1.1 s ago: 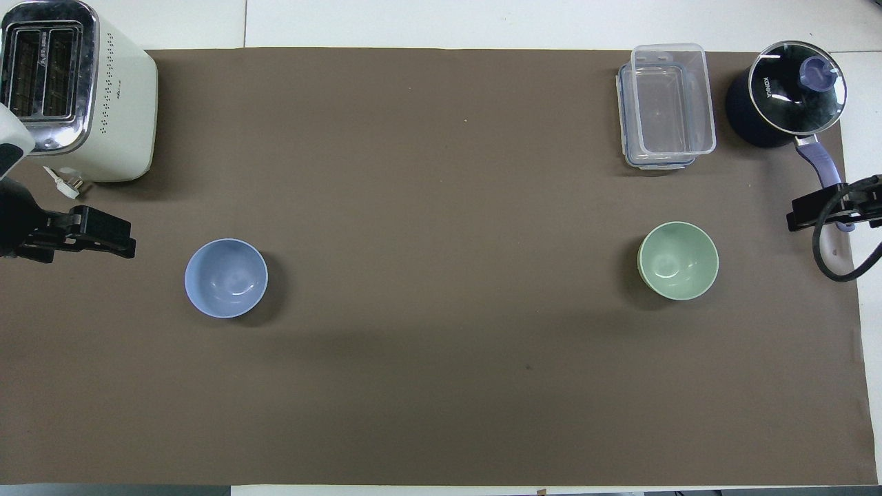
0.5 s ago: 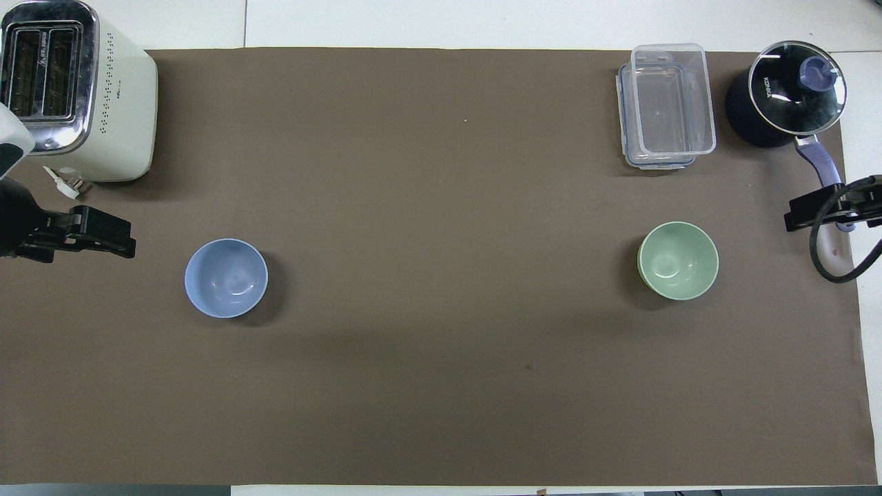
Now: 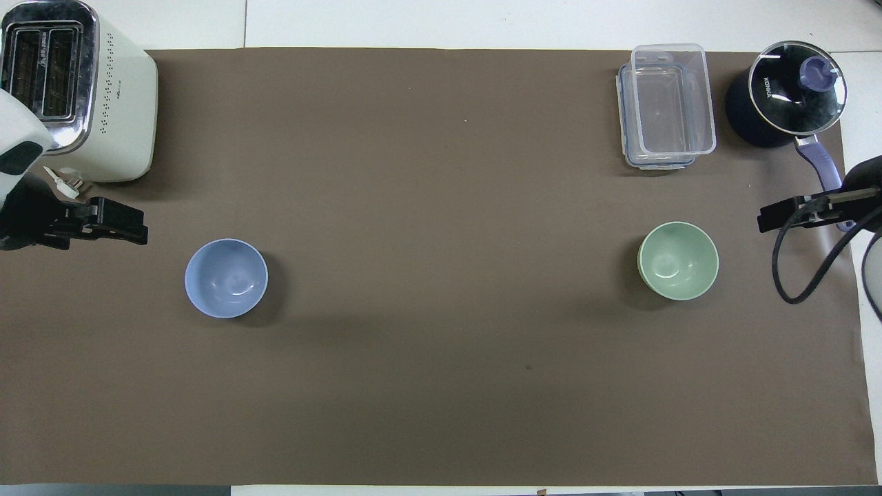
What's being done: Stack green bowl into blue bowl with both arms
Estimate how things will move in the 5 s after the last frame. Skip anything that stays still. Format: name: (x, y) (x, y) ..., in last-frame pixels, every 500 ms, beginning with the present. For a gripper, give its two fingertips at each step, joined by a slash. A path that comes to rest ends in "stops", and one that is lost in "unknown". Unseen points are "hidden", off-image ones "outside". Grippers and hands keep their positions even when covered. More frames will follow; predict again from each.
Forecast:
blue bowl: (226, 278) (226, 278) (226, 278) (226, 278) (234, 263) (300, 255) (429, 287) (434, 288) stops
green bowl: (678, 260) (678, 260) (678, 260) (678, 260) (678, 257) (664, 247) (632, 234) (623, 230) (612, 231) (570, 229) (477, 251)
robot's left gripper: (137, 232)/(63, 237) (189, 248)/(130, 247) (210, 267)/(161, 262) (213, 276)/(175, 272) (195, 270)/(193, 270) (276, 235)/(273, 235) (393, 281)/(390, 281) (400, 282)/(398, 282) (412, 279)/(392, 278) (340, 225)/(279, 231) (190, 221)/(119, 226)
robot's right gripper: (831, 214)/(766, 222) (758, 238)/(710, 242) (726, 250)/(686, 251) (710, 254)/(680, 257) (698, 258)/(694, 259) (709, 241)/(706, 242) (666, 230)/(663, 230) (650, 229)/(646, 229) (644, 229)/(641, 230) (598, 229)/(594, 230) (490, 253)/(487, 254)

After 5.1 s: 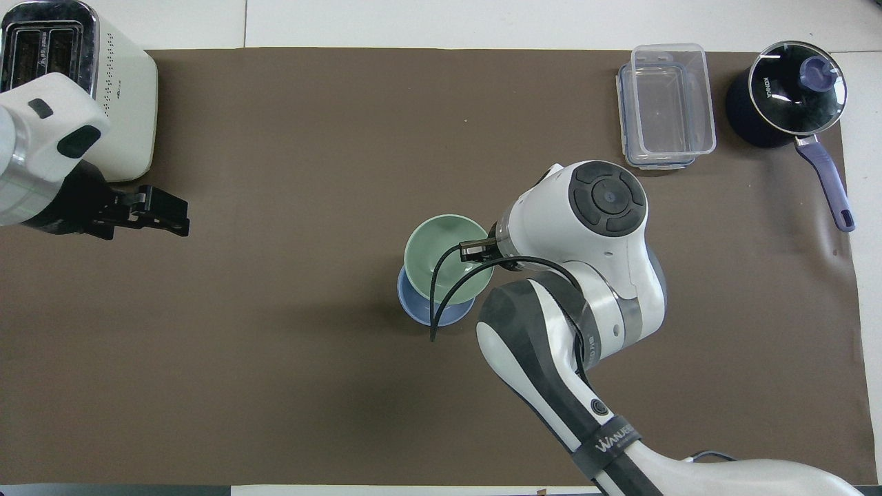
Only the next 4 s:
green bowl: (449, 259) (437, 265) (430, 273) (433, 278) (435, 281) stops
robot's left gripper: (166, 227)/(95, 230) (123, 250)/(47, 255) (109, 237)/(28, 242) (124, 229)/(48, 234) stops
robot's right gripper: (486, 257)/(483, 257) (470, 266)/(467, 266) (470, 274)/(467, 274) (472, 277)/(469, 277) (471, 280)/(468, 280) (474, 280)/(464, 280) (491, 264)/(460, 266) (662, 195)/(602, 197) (829, 199)/(750, 203)

